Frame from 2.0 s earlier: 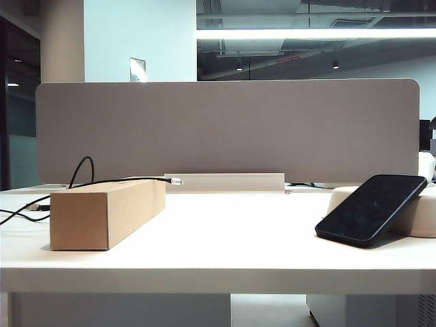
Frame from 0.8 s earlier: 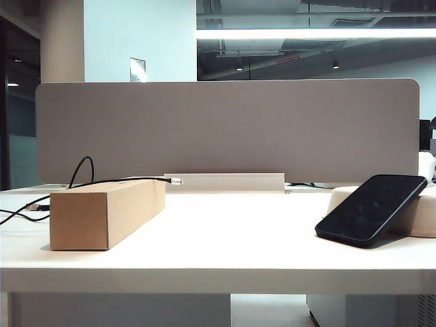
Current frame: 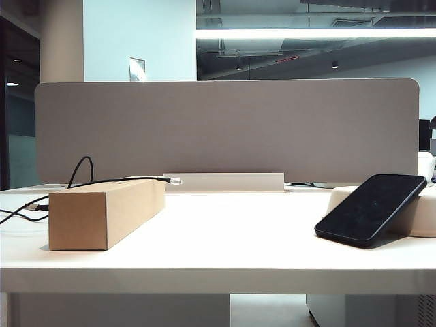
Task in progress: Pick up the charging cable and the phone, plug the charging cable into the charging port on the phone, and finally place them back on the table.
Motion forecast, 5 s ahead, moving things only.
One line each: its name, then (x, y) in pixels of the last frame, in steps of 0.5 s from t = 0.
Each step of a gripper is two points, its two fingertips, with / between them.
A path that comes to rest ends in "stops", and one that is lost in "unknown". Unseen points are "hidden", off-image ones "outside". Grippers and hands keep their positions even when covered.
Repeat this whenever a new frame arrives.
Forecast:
black smartphone: (371, 211) (371, 211) (371, 211) (371, 211) (371, 211) (370, 210) (367, 208) (363, 205) (355, 199) (352, 112) (359, 76)
robot's left gripper: outside outside outside (28, 39)/(30, 38) (58, 47)/(60, 47) (61, 54)/(63, 54) (64, 51)/(66, 51) (63, 53)/(65, 53) (66, 53)/(68, 53) (133, 78)/(135, 78) (164, 116)/(165, 116)
robot's right gripper: outside outside outside (417, 75)/outside (394, 131)/outside (369, 180)/(414, 221) (357, 204)/(398, 243) (357, 216)/(371, 229) (349, 213)/(351, 215) (345, 118)/(346, 120) (353, 75)/(354, 78)

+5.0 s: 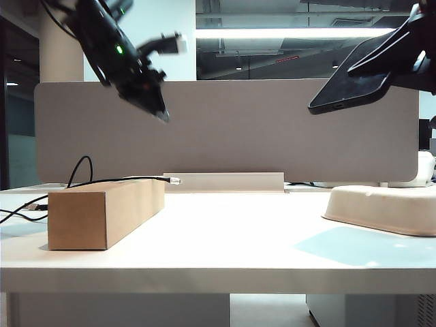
black smartphone: (359, 73) (361, 78) (362, 82) (362, 83) (362, 83) (362, 83) (363, 83) (363, 83) (365, 91) stops
robot's left gripper: (165, 119)/(167, 120) (176, 165)/(181, 169) (173, 173)/(177, 178) (174, 179)/(177, 182) (174, 183)/(176, 186) (173, 185)/(174, 186) (176, 170)/(182, 176) (182, 162)/(192, 172) (172, 170)/(182, 180) (167, 188)/(171, 193) (172, 187)/(173, 189)
robot's right gripper: (353, 75)/(354, 78) (353, 83)/(354, 86) (352, 85)/(354, 88) (352, 86)/(354, 89) (352, 86)/(353, 89) (352, 86)/(354, 89) (352, 86)/(354, 89) (352, 87)/(354, 90) (354, 96)/(355, 99) stops

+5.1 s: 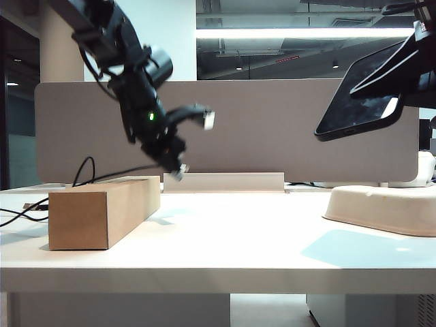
black smartphone: (366, 91) (360, 54) (349, 17) hidden hidden hidden hidden hidden hidden hidden hidden
black charging cable: (80, 185) (68, 149) (59, 124) (69, 123) (85, 129) (100, 135) (104, 136) (100, 135) stops
robot's left gripper: (177, 180)/(178, 181) (200, 96)/(202, 95) (218, 27)/(219, 22) outside outside outside outside outside outside outside outside
robot's right gripper: (355, 96)/(356, 99) (350, 60)/(352, 63) (350, 6)/(351, 9) outside outside outside outside outside outside stops

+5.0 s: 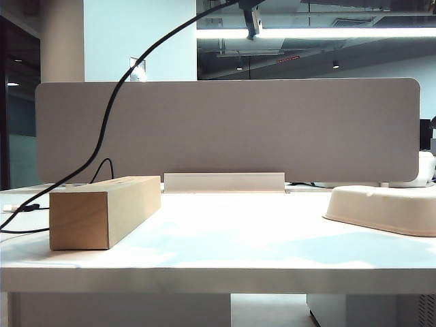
black smartphone: hidden hidden hidden hidden hidden hidden hidden (341, 5) (375, 123) (374, 196) (377, 206)
black charging cable: (99, 136) (104, 137) (100, 137) (97, 136) (100, 137) (109, 139) (129, 144) (116, 159) (139, 228) (140, 231) (141, 233)
robot's left gripper: outside outside outside outside outside outside outside (314, 16)/outside (222, 39)/(222, 36) (208, 30)/(209, 26) (208, 30)/(209, 26)
robot's right gripper: outside outside outside outside outside outside outside outside (370, 129)/(372, 131) (370, 206)/(373, 208) (373, 207)/(382, 216)

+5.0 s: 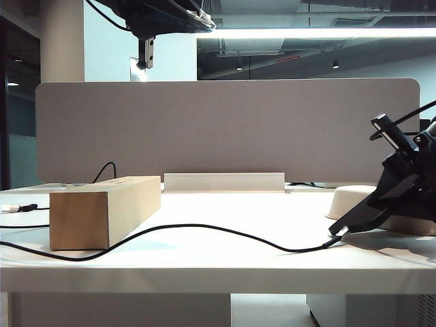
black smartphone: (377, 206) (381, 207) (389, 211) (410, 219) stops
black charging cable: (141, 233) (141, 239) (144, 239) (154, 241) stops
beige paper tray: (390, 210) (390, 210) (393, 211) (403, 213) stops
robot's left gripper: (208, 30)/(209, 26) (207, 30)/(207, 26) (202, 19)/(203, 15) (198, 10)/(199, 5) (196, 7)/(196, 2) outside outside outside outside stops
robot's right gripper: (374, 207)/(383, 217) (372, 212)/(404, 244) (386, 214)/(423, 246) (421, 210)/outside (419, 218)/outside outside outside outside outside outside outside

